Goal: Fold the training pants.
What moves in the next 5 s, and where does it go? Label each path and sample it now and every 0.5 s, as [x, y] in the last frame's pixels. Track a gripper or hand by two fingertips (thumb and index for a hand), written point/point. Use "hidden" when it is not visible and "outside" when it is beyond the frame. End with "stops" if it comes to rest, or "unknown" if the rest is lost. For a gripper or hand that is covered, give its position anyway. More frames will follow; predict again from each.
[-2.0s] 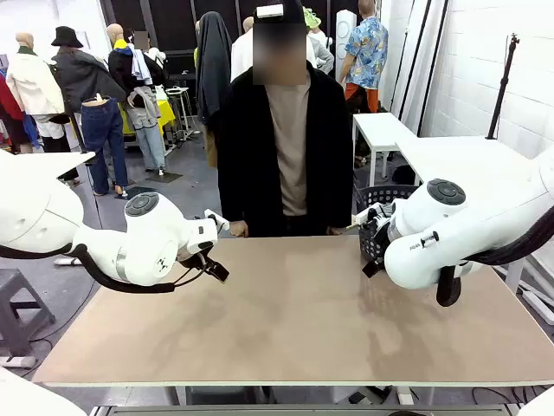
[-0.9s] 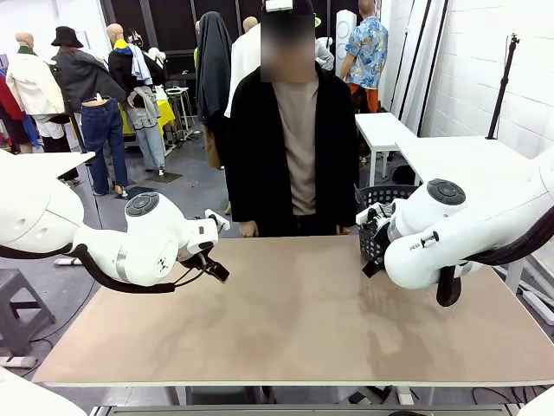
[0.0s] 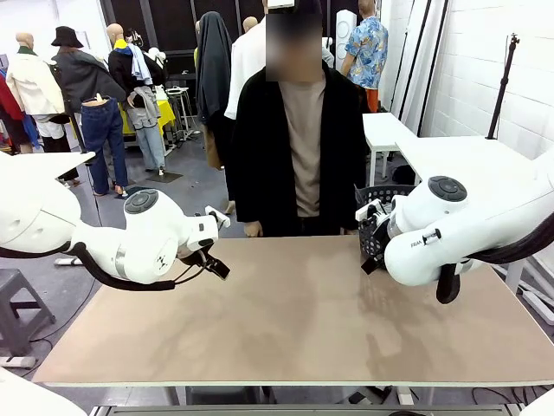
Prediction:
grey training pants: [392, 230] [392, 230] [392, 230] [392, 230] [392, 230] [392, 230] [392, 230] [392, 230] [389, 192] [384, 130] [351, 55]
left gripper: [225, 279]/[228, 276] [222, 262]/[224, 258] [222, 245]/[224, 242] [220, 232]/[222, 229] stops
right gripper: [366, 274]/[364, 270] [367, 260]/[364, 257] [369, 244]/[366, 240] [369, 229]/[366, 225] stops
hand on the left: [261, 235]/[256, 239] [264, 236]/[259, 240] [265, 236]/[260, 240] [265, 236]/[260, 240] [270, 229]/[264, 235] [299, 206]/[296, 212] [364, 197]/[375, 197] [390, 211]/[403, 212] [384, 174]/[394, 172] [361, 101]/[370, 91] [293, 34]/[293, 17]

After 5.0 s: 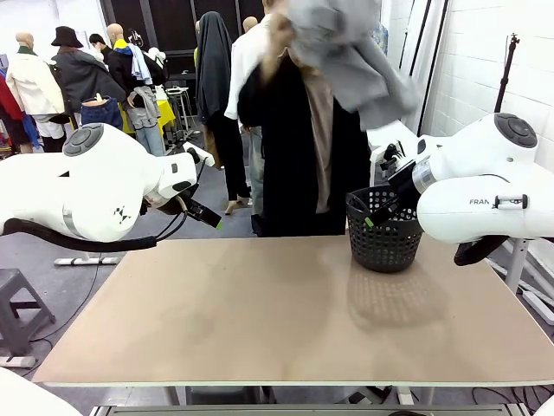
grey training pants: [351, 55] [270, 128] [280, 166] [286, 173] [292, 180] [291, 183] [286, 182] [286, 185] [281, 197] [282, 209] [273, 194]
hand on the left: [293, 34]/[293, 17] [243, 83]/[245, 77] [281, 123]/[277, 130] [277, 131]/[274, 140] [273, 140]/[271, 151] [278, 136]/[277, 146] [288, 124]/[287, 132] [255, 131]/[260, 139] [243, 152]/[245, 162] [250, 175]/[250, 186] [221, 141]/[223, 154]
hand on the right: [348, 228]/[352, 232] [328, 163]/[323, 183] [303, 146]/[283, 173] [314, 148]/[300, 170] [324, 150]/[318, 166] [317, 148]/[313, 158] [299, 142]/[294, 148] [306, 129]/[310, 140] [321, 159]/[323, 171] [316, 179]/[315, 188] [311, 137]/[312, 148]

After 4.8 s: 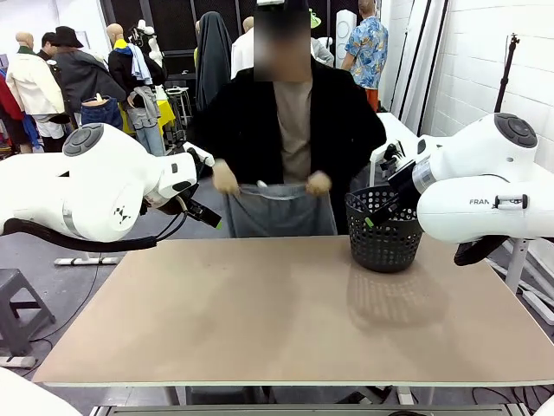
grey training pants: [280, 211] [261, 168] [263, 150] [267, 144] [276, 153] [283, 153] [278, 150] [276, 151] [267, 133] [264, 132] [271, 139]
hand on the left: [235, 183]/[235, 194] [201, 78]/[204, 93] [194, 50]/[193, 60] [209, 41]/[212, 43] [246, 57]/[259, 54] [253, 61]/[263, 64] [255, 54]/[259, 48] [260, 57]/[261, 68] [266, 23]/[270, 35] [251, 22]/[255, 33] [260, 35]/[263, 45]
hand on the right: [308, 183]/[309, 192] [316, 68]/[316, 82] [307, 45]/[312, 57] [295, 40]/[297, 43] [293, 60]/[284, 52] [300, 62]/[289, 58] [300, 63]/[290, 64] [300, 66]/[292, 70] [299, 192]/[306, 201] [316, 193]/[310, 200] [298, 111]/[289, 114]

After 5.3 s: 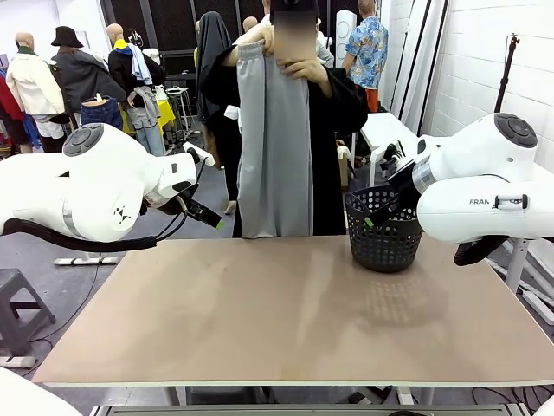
grey training pants: [275, 143] [272, 153] [261, 158] [256, 157] [261, 151] [277, 149] [282, 152] [276, 155] [274, 153] [273, 155] [275, 163]
left gripper: [219, 229]/[222, 225] [219, 229]/[222, 225] [219, 229]/[222, 225] [219, 229]/[222, 225] [219, 229]/[222, 225] [219, 229]/[222, 225] [219, 229]/[222, 225] [219, 229]/[222, 225] [219, 229]/[222, 225] [210, 232]/[212, 229] [197, 232]/[199, 229]
hand on the left: [265, 42]/[268, 53] [255, 63]/[256, 76] [251, 76]/[255, 87] [255, 73]/[259, 82] [267, 67]/[274, 78] [288, 64]/[294, 76] [298, 70]/[304, 82] [290, 74]/[295, 87] [289, 73]/[294, 86] [285, 75]/[290, 89] [287, 86]/[292, 100]
hand on the right: [287, 62]/[277, 62] [282, 68]/[272, 73] [274, 78]/[267, 84] [298, 83]/[301, 95] outside outside outside outside outside outside outside

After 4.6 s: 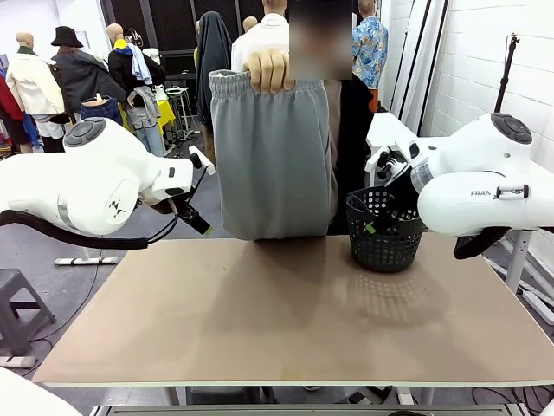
grey training pants: [273, 155] [276, 165] [279, 174] [283, 181] [285, 185] [286, 188] [286, 191] [287, 193] [287, 195] stops
left gripper: [208, 233]/[210, 230] [194, 232]/[197, 228] [195, 231]/[197, 228] [199, 231]/[201, 228] [211, 229]/[212, 226] [221, 227]/[222, 224] [224, 226]/[225, 222] [228, 223]/[231, 218] [231, 225]/[237, 215] [235, 226]/[244, 212] [242, 221]/[248, 206]
right gripper: [370, 231]/[367, 228] [372, 234]/[370, 230] [370, 235]/[367, 232] [365, 237]/[363, 233] [357, 232]/[355, 229] [352, 228]/[350, 224] [348, 227]/[347, 224] [340, 225]/[339, 219] [336, 223]/[335, 213] [332, 222]/[331, 207] [330, 219]/[328, 203]
hand on the left: [284, 75]/[289, 89] [288, 88]/[293, 102] [292, 97]/[297, 111] [296, 105]/[301, 120] [299, 110]/[304, 125] [301, 114]/[305, 129] [301, 118]/[305, 133] [302, 120]/[306, 136] [303, 122]/[307, 138] stops

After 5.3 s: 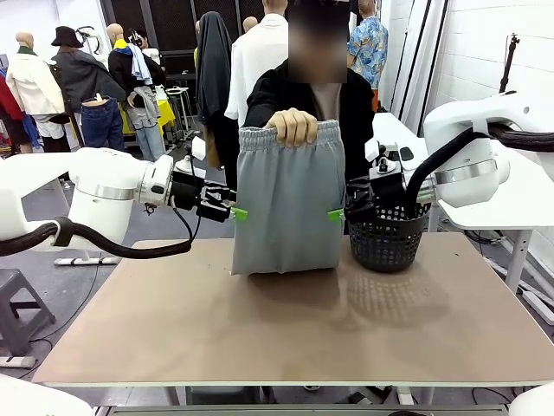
left gripper: [247, 217]/[251, 202] [255, 201]/[257, 188] [263, 177]/[264, 166] [265, 175]/[266, 164] [270, 174]/[271, 163] [272, 174]/[273, 163] [280, 176]/[280, 166] [283, 174]/[283, 167] [285, 173]/[285, 168] stops
right gripper: [328, 217]/[326, 201] [325, 201]/[324, 187] [321, 178]/[319, 166] [321, 174]/[319, 163] [319, 171]/[317, 159] [314, 170]/[313, 159] [309, 172]/[308, 162] [306, 171]/[306, 163] [304, 169]/[304, 164] stops

